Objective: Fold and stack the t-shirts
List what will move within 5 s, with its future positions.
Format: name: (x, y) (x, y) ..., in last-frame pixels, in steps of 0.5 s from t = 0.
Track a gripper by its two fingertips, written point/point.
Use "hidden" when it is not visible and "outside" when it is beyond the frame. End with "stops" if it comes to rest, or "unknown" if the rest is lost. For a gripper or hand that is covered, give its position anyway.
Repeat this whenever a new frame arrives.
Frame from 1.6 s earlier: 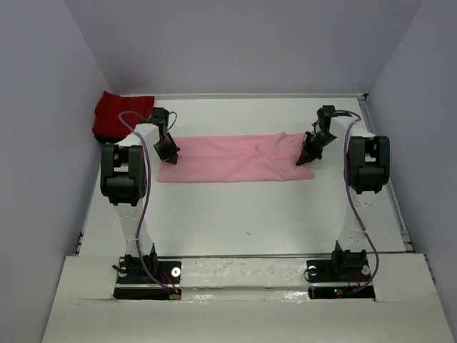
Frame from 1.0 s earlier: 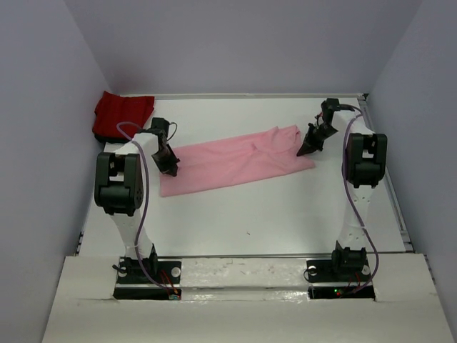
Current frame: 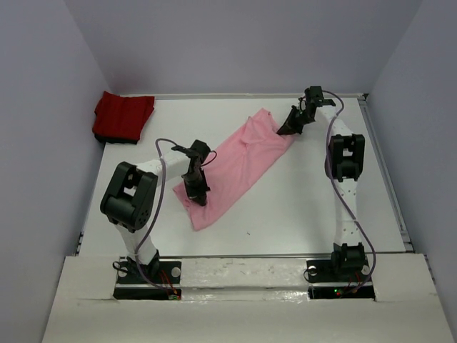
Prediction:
robot's left gripper: (204, 204)/(204, 204) (204, 218)/(204, 218) (212, 189)/(212, 189) (191, 158)/(206, 153) (181, 172)/(200, 165) (182, 185)/(201, 179) (182, 188)/(200, 183) (182, 192)/(199, 187) (184, 195)/(196, 192) (189, 196)/(190, 196) (191, 200)/(192, 200)
robot's right gripper: (279, 134)/(279, 134) (271, 122)/(271, 122) (267, 110)/(267, 110) (274, 101)/(279, 107) (285, 126)/(291, 134) (283, 136)/(290, 144) (283, 131)/(288, 138) (281, 126)/(284, 130) (276, 127)/(277, 129) (277, 127)/(277, 128) (275, 124)/(275, 124)

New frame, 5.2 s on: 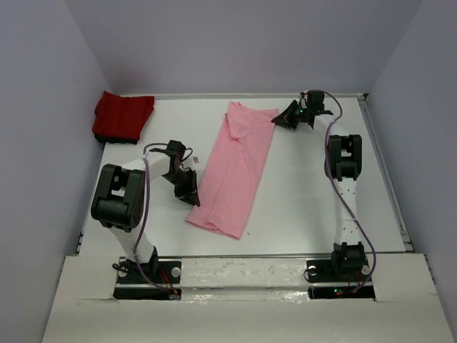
pink t-shirt: (234, 171) (241, 174) (244, 175) stops
robot's left gripper: (199, 205)/(200, 205) (219, 214)/(220, 214) (225, 217)/(227, 217) (227, 218)/(228, 218) (226, 221)/(227, 221) (225, 221)/(228, 221) (221, 218)/(237, 215) (212, 226)/(230, 223) (207, 233)/(225, 229) (202, 220)/(219, 213) (194, 173)/(208, 164)
robot's right gripper: (272, 122)/(272, 122) (261, 120)/(261, 120) (256, 120)/(256, 120) (256, 118)/(256, 118) (255, 112)/(258, 117) (262, 111)/(266, 117) (278, 133)/(283, 140) (283, 172)/(289, 180) (290, 203)/(298, 210) (280, 201)/(289, 207) (271, 155)/(277, 161)

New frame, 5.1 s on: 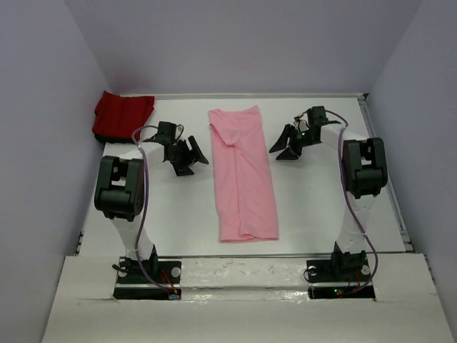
pink t-shirt: (245, 175) (245, 175) (245, 175) (245, 175) (245, 175) (244, 175) (243, 174) (242, 170) (243, 166) (241, 162) (241, 160)
robot's left gripper: (194, 172)/(208, 163) (197, 153)/(209, 145) (213, 150)/(224, 147) (217, 150)/(229, 147) (212, 148)/(217, 147) (210, 148)/(215, 146) (214, 146)/(214, 146) (214, 143)/(214, 143) (215, 138)/(215, 138) (215, 131)/(215, 131) (209, 131)/(221, 126)
robot's right gripper: (269, 152)/(276, 158) (267, 141)/(273, 147) (267, 142)/(273, 147) (260, 146)/(264, 149) (259, 147)/(262, 149) (260, 147)/(261, 148) (260, 146)/(261, 147) (259, 144)/(260, 145) (261, 139)/(262, 140) (262, 134)/(263, 135) (263, 128)/(268, 132)

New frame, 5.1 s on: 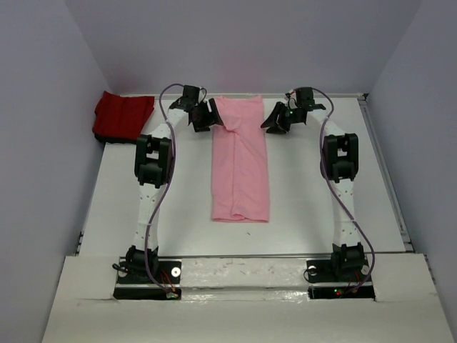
robot's left gripper: (208, 130)/(222, 125) (198, 149)/(213, 143) (201, 174)/(218, 169) (200, 205)/(217, 202) (201, 215)/(217, 210) (206, 212)/(221, 206) (211, 211)/(224, 204) (213, 213)/(223, 208) (213, 218)/(223, 212) (213, 221)/(220, 217) (213, 221)/(221, 217)
robot's right gripper: (263, 128)/(268, 132) (271, 140)/(278, 145) (278, 175)/(289, 181) (278, 209)/(287, 213) (274, 215)/(283, 219) (268, 210)/(276, 214) (265, 210)/(272, 214) (263, 212)/(269, 215) (263, 215)/(269, 218) (264, 216)/(269, 219) (266, 218)/(268, 219)

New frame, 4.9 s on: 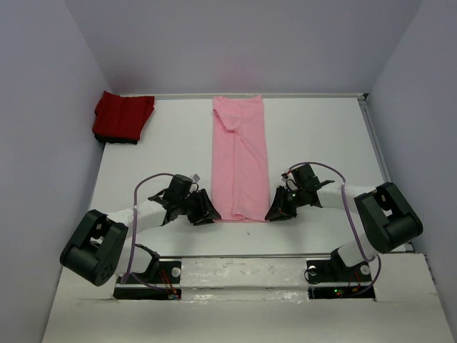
robot's left gripper: (213, 221)/(220, 217) (214, 220)/(217, 219) (215, 219)/(217, 218) (215, 215)/(218, 214) (215, 213)/(218, 212) (217, 205)/(220, 204) (211, 201)/(214, 199) (203, 193)/(206, 191) (202, 210)/(214, 203) (214, 211)/(218, 208) (216, 211)/(221, 209)
robot's right gripper: (266, 218)/(268, 219) (267, 220)/(267, 220) (268, 220)/(268, 220) (268, 217)/(268, 217) (266, 211)/(266, 211) (265, 206)/(265, 206) (264, 198)/(264, 198) stops

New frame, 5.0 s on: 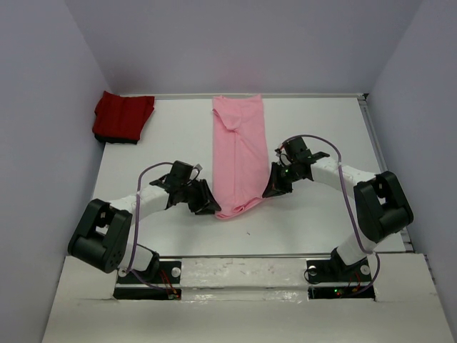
pink t-shirt: (240, 156) (240, 156) (240, 156) (240, 156) (240, 156) (240, 156) (240, 156) (241, 151) (243, 146) stops
robot's left gripper: (216, 211)/(221, 209) (215, 215)/(220, 212) (215, 218)/(217, 217) (211, 220)/(220, 215) (213, 218)/(218, 215) (217, 216)/(217, 216) (217, 212)/(217, 212) (219, 203)/(219, 203) (220, 194)/(221, 193) (216, 182)/(219, 181) (214, 184)/(223, 179)
robot's right gripper: (263, 196)/(263, 196) (263, 197)/(263, 197) (263, 197)/(263, 197) (263, 197)/(263, 197) (263, 197)/(263, 197) (263, 197)/(263, 197) (264, 197)/(264, 197) (270, 187)/(270, 187) (271, 180)/(271, 180) (268, 171)/(268, 171) (267, 168)/(267, 168)

